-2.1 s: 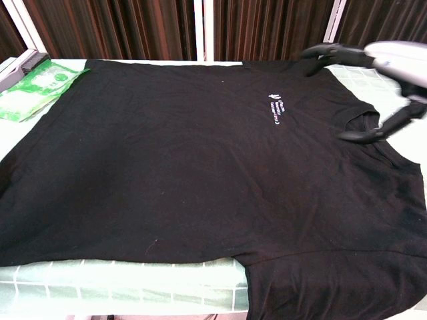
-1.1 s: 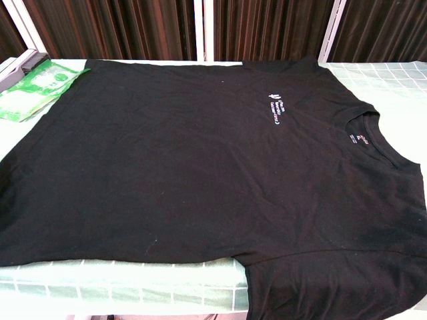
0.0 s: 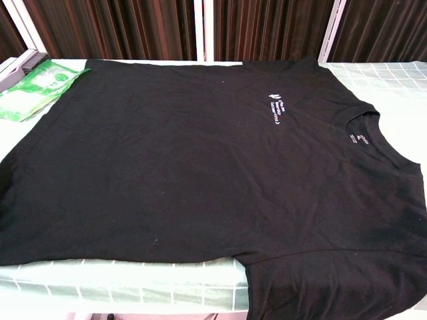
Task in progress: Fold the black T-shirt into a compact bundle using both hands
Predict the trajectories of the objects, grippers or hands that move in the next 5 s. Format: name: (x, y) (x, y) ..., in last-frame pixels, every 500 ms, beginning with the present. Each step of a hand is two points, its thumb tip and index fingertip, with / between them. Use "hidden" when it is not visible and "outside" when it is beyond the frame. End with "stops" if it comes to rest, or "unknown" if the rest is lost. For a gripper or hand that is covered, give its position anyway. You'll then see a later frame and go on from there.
black T-shirt: (220, 170) (220, 170) (220, 170) (220, 170) (220, 170) (224, 172) (232, 180) (233, 184) (228, 177) (218, 155) (216, 152)
left robot hand: outside outside outside outside outside outside outside outside outside (5, 85)/(13, 79) (19, 97)/(23, 90)
right robot hand: outside outside outside outside (424, 247)/(401, 227) (426, 237)/(418, 221) outside outside outside (420, 112)/(409, 96) (400, 113)/(390, 99)

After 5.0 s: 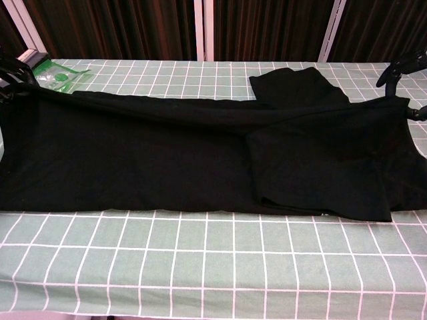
black T-shirt: (216, 152) (216, 151) (219, 149) (223, 147) (225, 147) stops
left robot hand: (19, 97)/(23, 90) (31, 101)/(35, 94) (39, 93)/(43, 87) (55, 91)/(60, 85) (69, 104)/(81, 91) (48, 103)/(59, 63) (17, 130)/(29, 88) (1, 166)/(12, 129) (17, 191)/(32, 162) (51, 189)/(60, 172) (59, 178)/(60, 167)
right robot hand: (400, 113)/(390, 99) (390, 117)/(380, 103) (394, 119)/(384, 105) (397, 120)/(388, 107) (396, 121)/(386, 108) (389, 123)/(375, 88) (403, 127)/(383, 70) (420, 129)/(398, 64) outside outside outside

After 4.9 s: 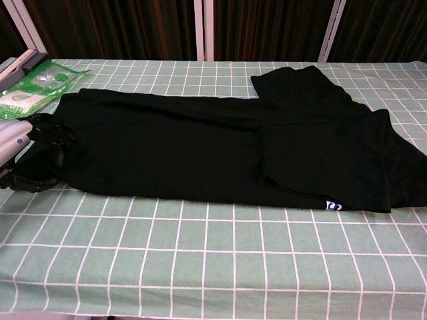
black T-shirt: (226, 147) (227, 147) (226, 148) (226, 173) (225, 192) (221, 194) stops
left robot hand: (59, 179)/(59, 167) (60, 177)/(60, 166) (59, 181)/(58, 171) (16, 220)/(13, 207) (0, 237)/(5, 215) outside outside outside outside outside outside
right robot hand: outside outside (426, 200)/(420, 187) outside outside (372, 91)/(345, 65) (316, 91)/(301, 75) (293, 98)/(282, 86) (290, 100)/(284, 87) (316, 107)/(309, 92) (374, 136)/(367, 117)

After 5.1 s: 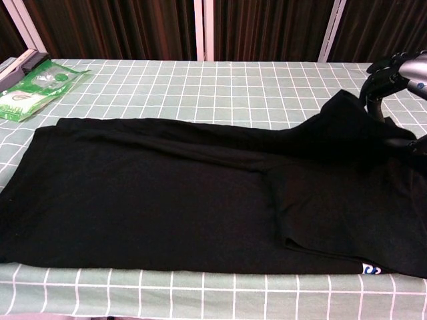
left robot hand: outside outside outside outside outside outside (13, 160)/(40, 115) (12, 169)/(46, 122) (21, 176)/(59, 127) (35, 177)/(68, 137) (36, 176)/(54, 156)
right robot hand: (386, 142)/(379, 123) (375, 187)/(363, 172) (364, 216)/(341, 191) (384, 203)/(340, 146) (400, 173)/(367, 145) outside outside outside outside outside outside

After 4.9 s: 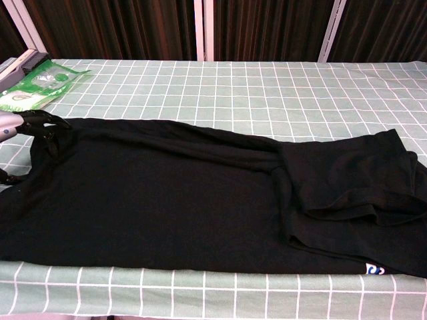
black T-shirt: (220, 201) (219, 201) (215, 198) (181, 177) (152, 163) (160, 159) (202, 167) (222, 171) (228, 172) stops
left robot hand: (36, 177)/(55, 155) (37, 173)/(53, 160) (26, 148)/(47, 133) outside outside (53, 58)/(87, 47) (183, 86)/(209, 77) (276, 113)/(294, 105) (308, 126)/(325, 106) (255, 112)/(271, 52) (68, 105)/(83, 42)

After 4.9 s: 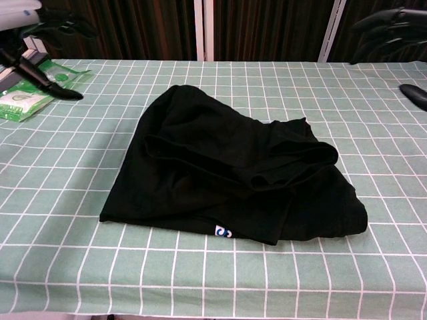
black T-shirt: (226, 173) (226, 173) (228, 173) (242, 170) (276, 166) (305, 167) (316, 168) (316, 168) (314, 170) (326, 169) (330, 168)
left robot hand: (83, 97)/(95, 35) (11, 141)/(31, 69) (18, 149)/(39, 80) (25, 150)/(46, 83) (23, 148)/(43, 80) (19, 147)/(38, 80) (13, 140)/(31, 70) (16, 139)/(32, 69) (23, 141)/(40, 73) (16, 140)/(33, 72) (16, 141)/(32, 73)
right robot hand: (400, 87)/(351, 63) (204, 116)/(170, 100) (214, 141)/(183, 130) (312, 136)/(282, 118) (345, 133)/(317, 107) (394, 143)/(359, 114) (386, 130)/(347, 105) (353, 145)/(321, 119) (406, 185)/(364, 162) (424, 188)/(388, 145) (403, 207)/(372, 173)

